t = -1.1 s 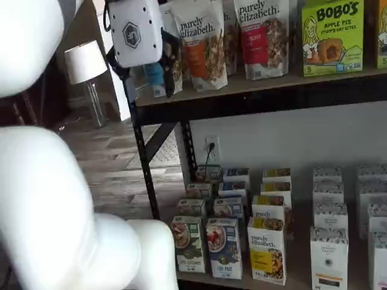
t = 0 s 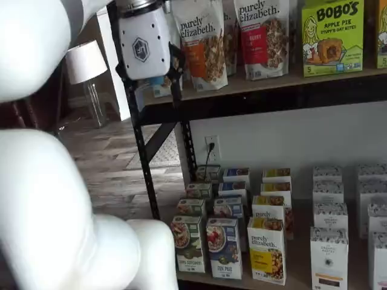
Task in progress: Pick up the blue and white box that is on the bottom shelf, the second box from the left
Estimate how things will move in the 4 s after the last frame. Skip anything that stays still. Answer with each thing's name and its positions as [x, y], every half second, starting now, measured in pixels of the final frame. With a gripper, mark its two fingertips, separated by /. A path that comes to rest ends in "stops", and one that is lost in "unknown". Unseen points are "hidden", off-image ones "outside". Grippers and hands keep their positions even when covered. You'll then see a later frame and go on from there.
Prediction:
gripper: [142, 106]/[175, 102] [152, 121]/[184, 117] [158, 148]/[188, 146] [167, 168]/[195, 167] [177, 178]/[203, 178] [179, 186]/[205, 186] [185, 193]/[209, 192] [188, 200]/[211, 200] [191, 206]/[214, 205]

